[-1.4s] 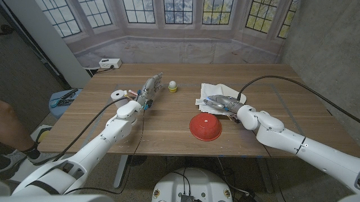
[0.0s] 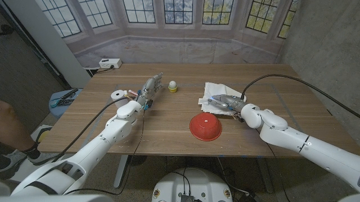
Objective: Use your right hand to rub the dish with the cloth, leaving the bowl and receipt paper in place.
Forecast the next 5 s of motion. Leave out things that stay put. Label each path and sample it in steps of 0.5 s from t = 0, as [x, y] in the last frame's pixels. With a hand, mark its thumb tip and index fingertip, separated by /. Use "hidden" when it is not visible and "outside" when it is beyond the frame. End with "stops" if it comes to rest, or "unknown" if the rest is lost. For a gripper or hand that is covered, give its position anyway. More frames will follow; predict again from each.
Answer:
white cloth: [217, 99] [220, 100] [224, 100] [229, 100] [230, 100] [231, 99] [228, 100] stops
right hand: [208, 100]/[212, 97] [212, 100]/[216, 97] [217, 100]/[221, 96] [222, 99]/[226, 95] [223, 99]/[227, 95] [223, 98]/[227, 94] [218, 98]/[222, 95] [214, 98]/[218, 95] [210, 98]/[213, 94] stops

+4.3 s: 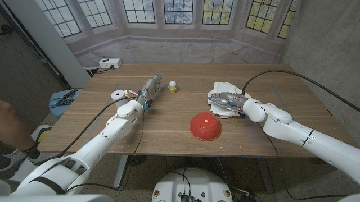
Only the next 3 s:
white cloth: [225, 100] [227, 100] [228, 100] [231, 100] [234, 100] [236, 100] [237, 101]
right hand: [208, 98]/[211, 95] [209, 98]/[213, 95] [211, 98]/[215, 95] [214, 98]/[217, 95] [217, 98]/[220, 95] [219, 98]/[223, 95] [219, 97]/[223, 95]

